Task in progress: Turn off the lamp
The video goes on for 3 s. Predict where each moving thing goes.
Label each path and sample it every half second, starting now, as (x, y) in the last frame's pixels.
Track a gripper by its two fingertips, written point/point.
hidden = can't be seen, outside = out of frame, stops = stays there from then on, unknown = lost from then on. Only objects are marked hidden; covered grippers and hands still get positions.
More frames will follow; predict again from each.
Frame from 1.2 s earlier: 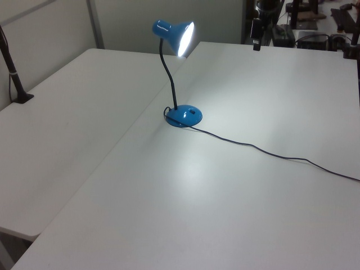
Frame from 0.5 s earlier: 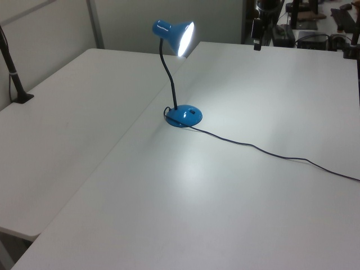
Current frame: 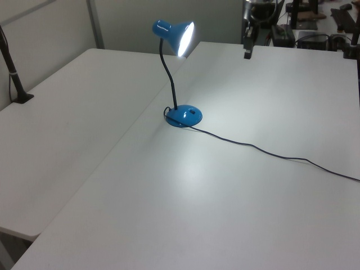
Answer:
robot gripper: (247, 59)/(247, 57) (215, 77)/(216, 76) (197, 96)/(198, 95) (191, 106)/(192, 105) (191, 111)/(192, 109) (192, 114)/(193, 113) (201, 119)/(202, 118)

